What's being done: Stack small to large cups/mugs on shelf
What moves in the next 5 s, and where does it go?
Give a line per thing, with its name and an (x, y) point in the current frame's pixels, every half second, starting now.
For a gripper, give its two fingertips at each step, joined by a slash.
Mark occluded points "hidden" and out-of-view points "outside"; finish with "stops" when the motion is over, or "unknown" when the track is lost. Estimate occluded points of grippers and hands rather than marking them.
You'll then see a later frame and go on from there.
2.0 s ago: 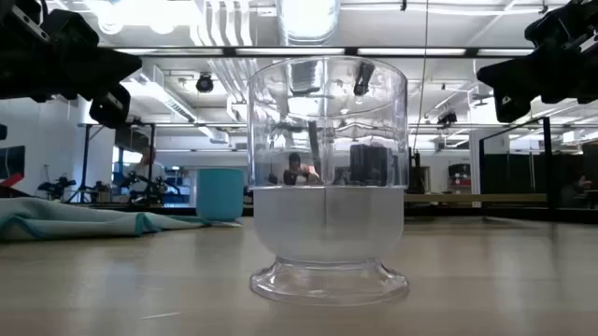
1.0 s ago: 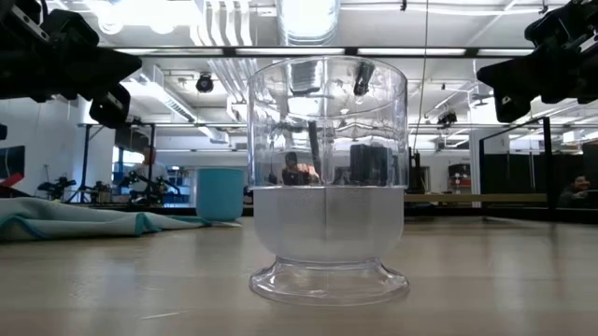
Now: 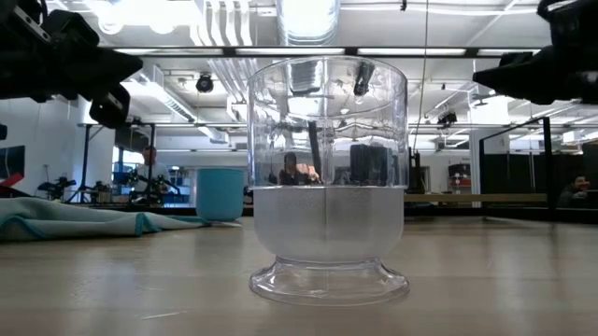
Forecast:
robot's left gripper: (143, 67)/(143, 67) (152, 61)/(152, 61) outside outside outside outside outside outside (327, 7)/outside (293, 17)/outside (312, 65)/(318, 31)
robot's right gripper: (473, 78)/(473, 78) (482, 13)/(482, 13) outside outside outside outside outside outside outside outside outside

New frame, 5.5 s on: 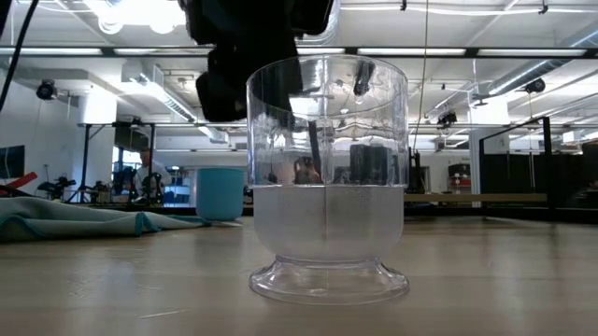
clear footed plastic cup: (328, 179) (285, 151) (274, 119) (313, 82) (336, 82) (349, 109) (355, 123) (360, 147) (358, 157) stops
robot's left gripper: (299, 106)/(305, 78) (298, 141)/(303, 125) (292, 97)/(292, 97) (325, 49)/(325, 49) (332, 75)/(332, 75) (345, 106)/(345, 106) (352, 108)/(352, 108) (355, 135)/(355, 135) stops
robot's right gripper: outside outside outside outside outside (454, 8)/(454, 8) (448, 11)/(448, 11) (447, 10)/(447, 10) (447, 11)/(447, 11) (442, 28)/(442, 28) (408, 65)/(408, 65)

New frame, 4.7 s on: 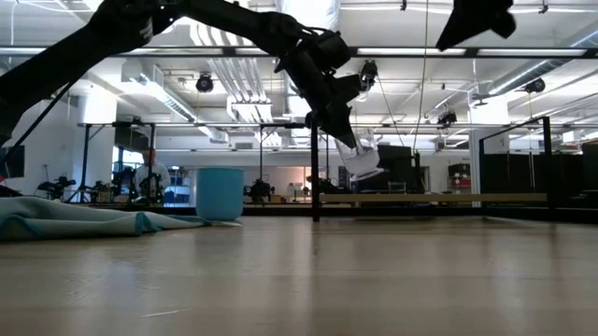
clear footed plastic cup: (359, 155) (351, 160) (352, 159) (354, 159) (349, 166) (350, 171) (354, 171) stops
robot's left gripper: (355, 137)/(355, 137) (349, 141)/(349, 141) (351, 139)/(351, 139) (352, 138)/(352, 138) (350, 140)/(352, 139) (352, 145)/(354, 145) (350, 127)/(352, 127) (308, 58)/(309, 57) (272, 52)/(273, 50) (239, 67)/(240, 65) (229, 131)/(230, 130)
robot's right gripper: (437, 52)/(437, 52) (408, 73)/(408, 73) (407, 106)/(407, 106) (383, 140)/(383, 140) (367, 153)/(367, 153) (368, 153)/(368, 153) (380, 108)/(380, 108) (393, 48)/(393, 48) (391, 1)/(391, 3) outside (319, 7)/(321, 15)

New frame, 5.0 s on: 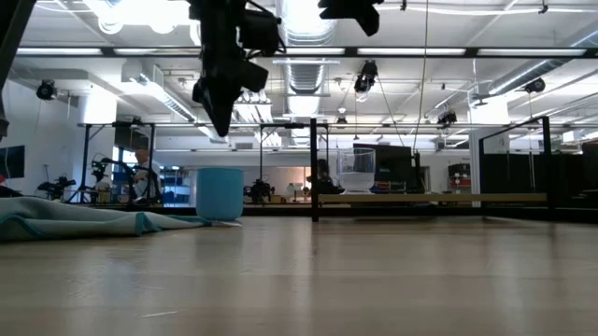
blue mug: (220, 194) (220, 194) (220, 194) (223, 190) (243, 166) (252, 163) (245, 184) (249, 185) stops
robot's left gripper: (229, 131)/(230, 130) (233, 154)/(234, 153) (231, 160)/(233, 160) (232, 169)/(232, 169) (252, 122)/(252, 122) (249, 123)/(249, 123) (264, 143)/(264, 141) (295, 78)/(300, 62) outside outside outside
robot's right gripper: (319, 7)/(321, 15) (321, 6)/(323, 13) (321, 5)/(323, 12) (324, 9)/(325, 16) (349, 35)/(350, 41) (365, 37)/(366, 44) (367, 33)/(367, 40) (383, 25)/(381, 33) (361, 17)/(352, 30) (293, 68)/(284, 80) (283, 124)/(275, 132)

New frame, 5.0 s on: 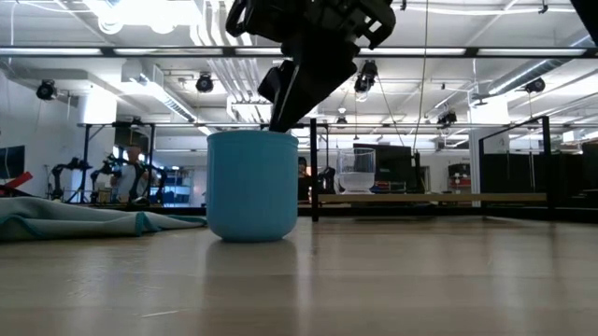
blue mug: (252, 186) (252, 186) (252, 186) (255, 186) (276, 173) (329, 113) (400, 91) (403, 117) (406, 143) (410, 162) (406, 168)
robot's right gripper: (283, 124)/(275, 132) (284, 125)/(275, 133) (269, 131)/(262, 137) (274, 138)/(267, 144) (281, 155)/(280, 156) (324, 90)/(324, 90) (385, 75)/(385, 75) (395, 120)/(395, 120) (390, 147)/(390, 147) (394, 152)/(394, 152) (387, 154)/(388, 155)

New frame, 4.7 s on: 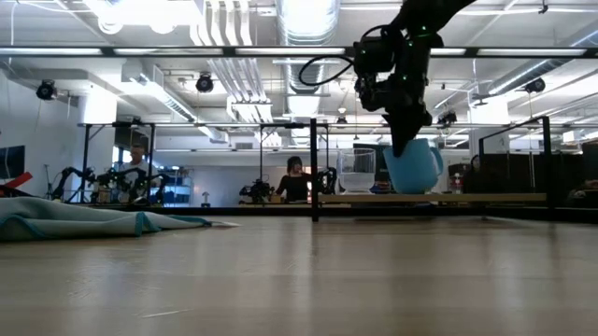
robot's right gripper: (396, 156)/(397, 156) (388, 155)/(389, 155) (396, 148)/(397, 149) (423, 110)/(424, 111) (509, 50)/(509, 53) (568, 69)/(567, 71) (570, 94)/(568, 96) (569, 106)/(567, 108) (591, 83)/(588, 87) outside outside

